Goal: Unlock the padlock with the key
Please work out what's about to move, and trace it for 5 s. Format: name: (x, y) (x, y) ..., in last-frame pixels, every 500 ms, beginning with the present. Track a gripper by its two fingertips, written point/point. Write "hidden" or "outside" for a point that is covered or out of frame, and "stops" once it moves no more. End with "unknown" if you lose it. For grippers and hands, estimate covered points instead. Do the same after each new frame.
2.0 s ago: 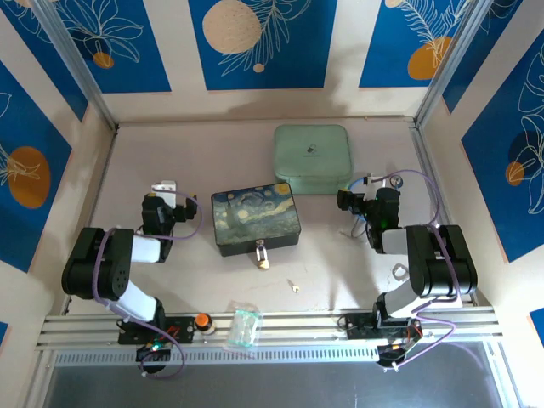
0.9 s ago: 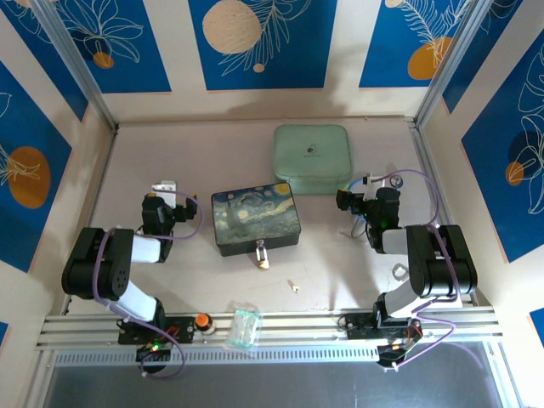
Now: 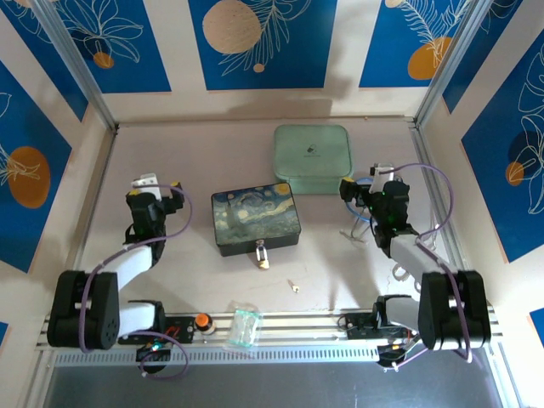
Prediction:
small metal key: (293, 287) (293, 287) hidden hidden hidden hidden hidden hidden hidden hidden (275, 265)
robot's left gripper: (141, 191)/(172, 184) (159, 194)/(181, 181) (199, 218)/(221, 207) (225, 250)/(248, 243) (236, 256)/(260, 250) (234, 257)/(257, 250) (239, 258)/(256, 251) (258, 259)/(271, 251) (273, 257)/(281, 250) (274, 256)/(277, 253) (275, 257)/(276, 256)
robot's right gripper: (348, 179)/(377, 179) (345, 181)/(369, 187) (302, 232)/(328, 231) (294, 279)/(310, 274) (295, 290)/(306, 286) (297, 288)/(302, 286) (297, 286)/(297, 286) (293, 277)/(293, 277) (282, 272)/(283, 272) (282, 271)/(282, 271) (280, 266)/(280, 266)

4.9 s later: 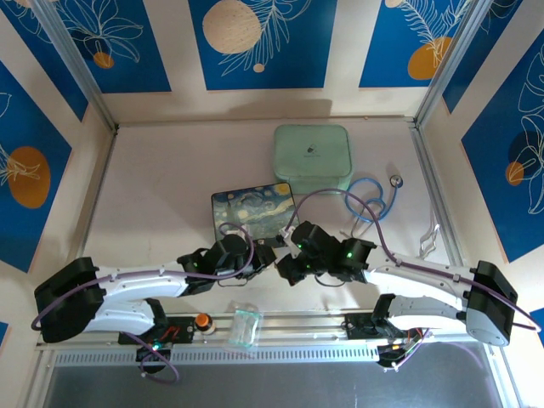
small metal key: (275, 265) hidden hidden hidden (270, 241) (274, 243) (287, 251) (291, 254) (289, 258) (286, 263) (284, 268)
robot's left gripper: (275, 257)/(277, 256) (271, 250)/(271, 250) (269, 236)/(270, 236) (270, 231)/(270, 231) (269, 231)/(269, 231) (260, 236)/(269, 229) (243, 254)/(267, 252) (253, 258)/(267, 259) (262, 259)/(269, 260) stops
robot's right gripper: (280, 266)/(280, 266) (269, 262)/(289, 252) (269, 244)/(276, 242) (271, 241)/(273, 240) (272, 243)/(272, 243) (277, 244)/(277, 244) (292, 254)/(292, 254) (296, 257)/(296, 257) (297, 264)/(297, 264) (293, 266)/(293, 266) (288, 270)/(288, 270)

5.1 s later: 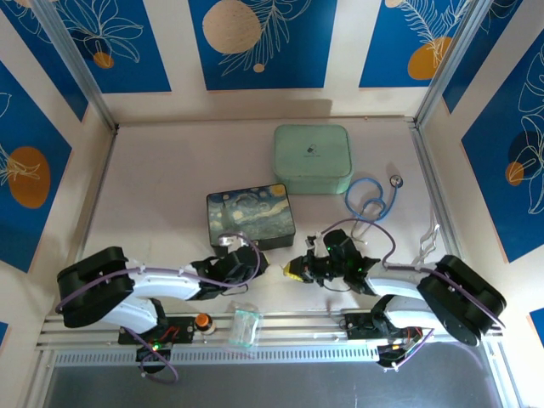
small metal key: (283, 269) (280, 267) (276, 266) (274, 264) (277, 262) (276, 261) (273, 260) stops
robot's right gripper: (286, 270)/(286, 270) (278, 269)/(278, 269) (277, 266)/(277, 266) (276, 264)/(276, 264) (281, 259)/(281, 259) (277, 264)/(278, 264) (275, 261)/(275, 261) (274, 259)/(274, 259) (272, 257)/(276, 264) (280, 262)/(289, 263) (279, 271)/(286, 263)

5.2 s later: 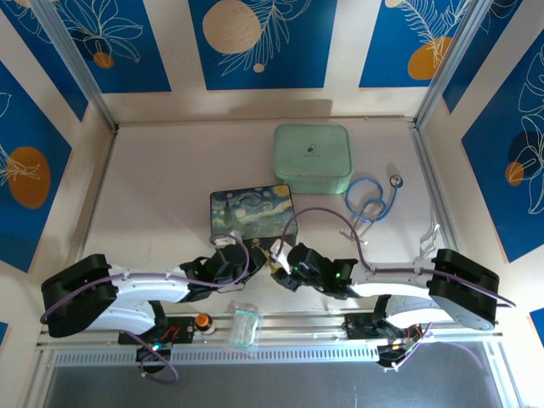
small metal key: (270, 263) (270, 264) (270, 264) (268, 268) (262, 274) hidden hidden hidden hidden hidden (245, 275)
robot's left gripper: (265, 257)/(266, 256) (265, 257)/(265, 256) (267, 257)/(268, 256) (266, 259)/(268, 258) (259, 263)/(259, 263) (252, 262)/(254, 262) (244, 266)/(251, 266) (237, 268)/(247, 270) (243, 266)/(249, 268) (241, 262)/(266, 270) (211, 237)/(242, 235)
robot's right gripper: (275, 270)/(280, 262) (272, 266)/(273, 265) (273, 269)/(273, 269) (271, 274)/(271, 274) (271, 270)/(280, 263) (284, 237)/(297, 235) (283, 232)/(297, 232) (287, 232)/(300, 232) (291, 232)/(305, 233) (290, 236)/(315, 237) (285, 258)/(308, 256)

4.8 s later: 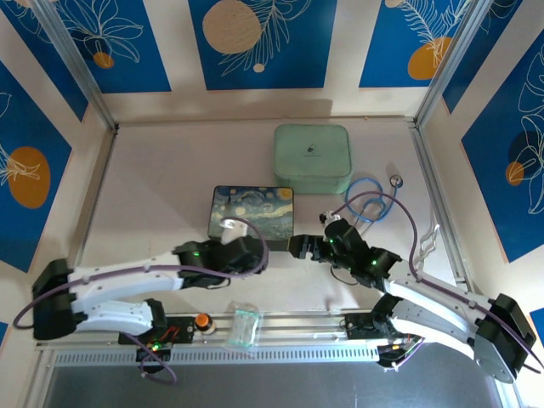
small metal key: (245, 275) (245, 275) hidden hidden hidden hidden hidden (233, 266) (246, 270) (255, 271) (262, 271)
brass padlock: hidden (247, 261) hidden hidden hidden hidden hidden (240, 257) (252, 258) (261, 259) (270, 259)
Starry Night tin box: (252, 218) (252, 218) (252, 218) (252, 218) (252, 219) (251, 219) (250, 218) (251, 217) (258, 217) (263, 217) (269, 216)
robot's left gripper: (228, 247)/(260, 251) (206, 238)/(233, 234) (199, 245)/(225, 238) (199, 247)/(224, 239) (199, 248)/(224, 240) (199, 247)/(224, 240) (197, 247)/(223, 239) (195, 242)/(222, 235) (202, 214)/(230, 218) (233, 221)/(251, 244) (251, 230)/(254, 237)
robot's right gripper: (293, 241)/(319, 242) (259, 266)/(279, 262) (244, 268)/(261, 264) (240, 269)/(255, 266) (243, 267)/(257, 263) (241, 262)/(251, 261) (239, 259)/(248, 258) (243, 260)/(246, 260) (256, 261)/(257, 261) (266, 260)/(266, 260) (277, 258)/(277, 258)

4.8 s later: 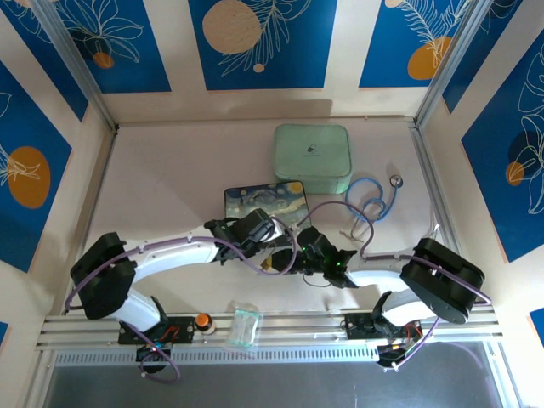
small metal key: (259, 271) (267, 270) hidden hidden hidden hidden hidden hidden hidden (283, 269) (286, 270)
brass padlock: (267, 259) (274, 258) (274, 258) hidden hidden hidden hidden hidden hidden (285, 259) (287, 260)
Starry Night tin box: (268, 216) (271, 215) (271, 214) (272, 215) (274, 215) (277, 217) stops
robot's left gripper: (246, 228)/(252, 239) (251, 231)/(255, 238) (251, 232)/(255, 239) (252, 222)/(268, 237) (229, 212)/(251, 222) (225, 215)/(246, 225) (226, 216)/(248, 226) (241, 214)/(260, 230) (243, 213)/(261, 229) (244, 214)/(262, 230) (248, 215)/(265, 233)
robot's right gripper: (272, 260)/(273, 260) (278, 259)/(278, 259) (284, 265)/(285, 266) (265, 265)/(285, 266) (266, 263)/(284, 262) (270, 255)/(286, 254) (289, 262)/(307, 262) (298, 257)/(315, 260) (286, 256)/(300, 257) (284, 253)/(294, 254) (284, 254)/(288, 255)

